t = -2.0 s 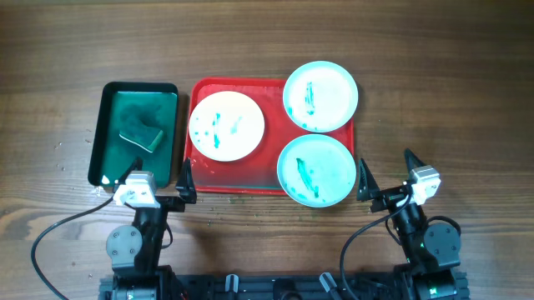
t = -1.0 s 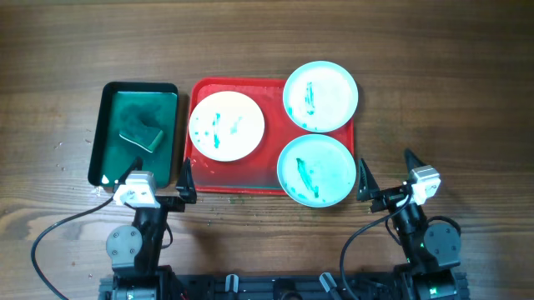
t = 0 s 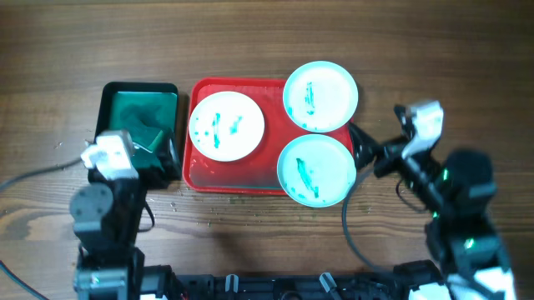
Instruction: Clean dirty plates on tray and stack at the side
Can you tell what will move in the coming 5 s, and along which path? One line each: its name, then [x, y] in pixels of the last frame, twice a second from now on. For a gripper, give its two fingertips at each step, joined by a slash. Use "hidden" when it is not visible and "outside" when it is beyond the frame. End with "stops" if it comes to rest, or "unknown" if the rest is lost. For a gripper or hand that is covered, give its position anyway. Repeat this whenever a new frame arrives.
white plate: [226, 126] [226, 126] [226, 126] [226, 126] [225, 127] [225, 127] [235, 128] [232, 134] [234, 136] stops
green sponge: [141, 134] [141, 134] [141, 134] [141, 134] [142, 134] [145, 136] [181, 122] [219, 135] [236, 135] [215, 144] [227, 151]
robot's left gripper: [120, 135]/[168, 131] [152, 98]/[192, 88] [131, 123]/[154, 101] [129, 130]/[147, 110] [130, 131]/[142, 118] [145, 137]/[145, 137] [172, 114]/[173, 114] [211, 132]/[211, 132] [248, 126]/[249, 126] [223, 155]/[223, 155] [233, 152]/[233, 152]
robot's right gripper: [349, 122]/[392, 105] [315, 88]/[351, 80] [257, 118]/[282, 112] [260, 123]/[265, 123] [261, 122]/[261, 122] [261, 122]/[261, 122] [266, 128]/[266, 127] [265, 126]/[265, 126] stops

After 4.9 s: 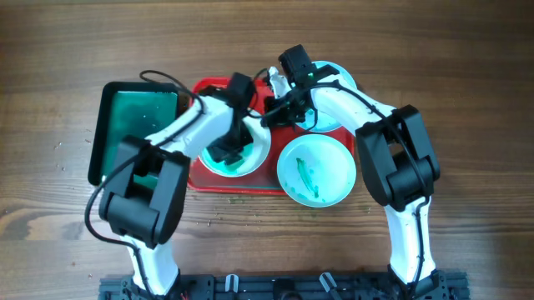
white plate: [234, 142] [232, 131] [230, 129] [227, 133] [221, 134] [244, 107] [261, 85] [282, 97] [385, 112] [407, 121] [408, 121]
green sponge: [229, 155] [222, 135] [214, 121] [233, 130] [185, 95] [171, 91] [170, 94] [176, 93] [180, 94] [182, 92] [187, 92]
robot's left gripper: [231, 155]/[231, 155] [216, 128]/[216, 128] [239, 113]/[239, 113] [247, 155]/[247, 154] [183, 82]/[183, 82] [171, 84]/[171, 83] [171, 83]/[171, 83] [176, 84]/[176, 84] [182, 84]/[182, 84] [182, 81]/[182, 81] [187, 83]/[187, 83]
robot's right gripper: [263, 124]/[263, 124] [264, 120]/[264, 120] [264, 121]/[264, 121] [261, 123]/[261, 123] [263, 126]/[264, 126] [293, 101]/[294, 101] [285, 84]/[285, 84] [290, 102]/[291, 102] [452, 118]/[452, 118] [393, 133]/[401, 137] [352, 169]/[357, 170]

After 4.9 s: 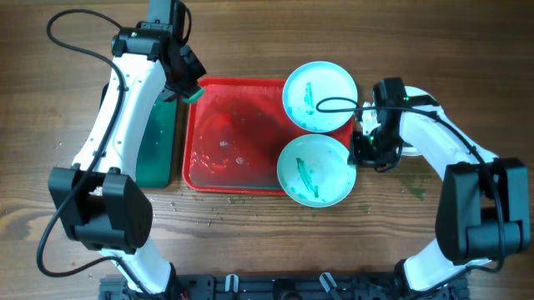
mint green plate: [316, 170] [318, 167] [232, 140] [224, 143] [224, 145] [241, 122] [239, 126] [238, 129] [236, 132] stops
green sponge: [187, 92] [187, 92] [187, 92] [187, 92] [187, 93] [196, 108] [232, 135] [234, 136] [236, 138] [222, 136] [216, 136]
robot's left gripper: [187, 83]/[187, 83] [187, 83]/[187, 83] [187, 84]/[187, 84] [187, 84]/[187, 84] [187, 85]/[187, 85] [197, 101]/[197, 101] [237, 136]/[237, 136] [220, 135]/[220, 135] [226, 128]/[226, 128] [236, 126]/[236, 126] [251, 142]/[251, 142]
robot's right gripper: [350, 161]/[358, 162] [356, 169]/[356, 169] [269, 137]/[269, 137] [261, 131]/[262, 130] [254, 129]/[261, 126] [275, 124]/[275, 124] [273, 124]/[273, 124] [269, 130]/[269, 130] stops

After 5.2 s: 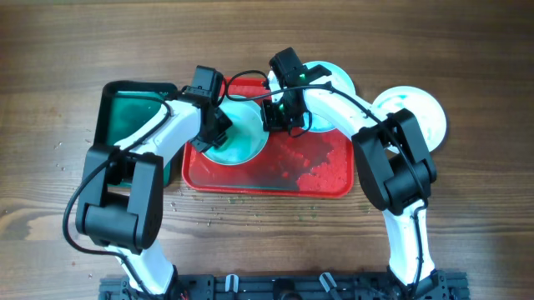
mint green plate: [233, 130] [236, 145] [253, 100] [265, 83] [374, 70] [407, 120] stops
light blue plate: [319, 97] [319, 97] [319, 97] [319, 97] [319, 97] [319, 97] [318, 97] [292, 131] [267, 144] [252, 128] [247, 123]
green sponge: [217, 136] [249, 144] [185, 97] [184, 95] [213, 100] [217, 101] [215, 101] [214, 102] [213, 102] [213, 102] [220, 113]
robot's left gripper: [220, 136]/[220, 136] [250, 150]/[250, 150] [187, 100]/[187, 100] [186, 97]/[186, 97] [214, 101]/[214, 100] [218, 102]/[218, 102] [216, 102]/[217, 102] stops
robot's right gripper: [266, 129]/[266, 129] [270, 142]/[270, 142] [295, 96]/[296, 96] [291, 88]/[291, 87] [407, 76]/[408, 76] [434, 122]/[455, 137] [341, 115]/[351, 117] [326, 137]/[326, 137] [291, 129]/[302, 118] [289, 126]/[289, 126] [279, 120]/[279, 120]

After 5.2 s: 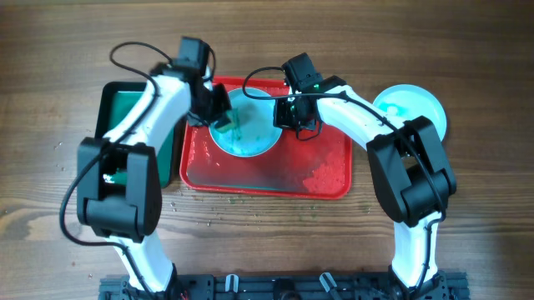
light blue plate: [246, 122] [247, 120] [246, 126] [246, 133] [252, 130] [268, 112] [347, 94] [404, 104] [408, 119] stops
green sponge: [224, 118] [253, 123] [224, 107] [195, 91] [175, 85] [167, 95] [165, 96] [164, 95] [150, 123] [140, 136] [139, 137]
robot's left gripper: [223, 115]/[224, 115] [256, 128]/[257, 128] [254, 139]/[254, 139] [221, 134]/[221, 134] [165, 94]/[165, 94] [162, 94]/[163, 94] [162, 91]/[162, 91] [161, 88]/[162, 88] [149, 125]/[149, 125] [117, 147]/[148, 122] [118, 147]/[148, 122]
robot's right gripper: [281, 124]/[281, 124] [280, 124]/[280, 124] [278, 125]/[278, 125] [276, 125]/[276, 125] [307, 115]/[307, 115] [293, 105]/[293, 105] [368, 91]/[368, 91] [434, 127]/[445, 137] [336, 103]/[358, 106] [335, 114]/[358, 116] [371, 99]/[424, 94]

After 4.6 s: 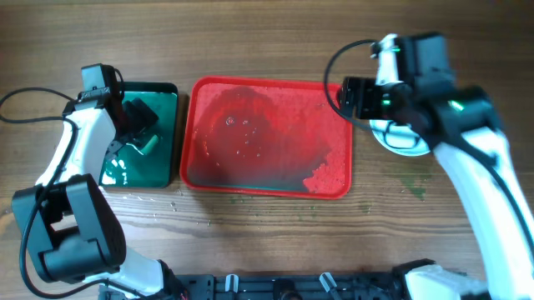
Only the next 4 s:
robot's left gripper: [118, 147]/[148, 121] [118, 147]/[148, 122] [119, 148]/[149, 122] [119, 148]/[149, 122] [98, 110]/[142, 96] [135, 155]/[182, 156] stops
robot's right gripper: [338, 97]/[375, 98] [372, 93]/[424, 88] [365, 158]/[408, 148] stops

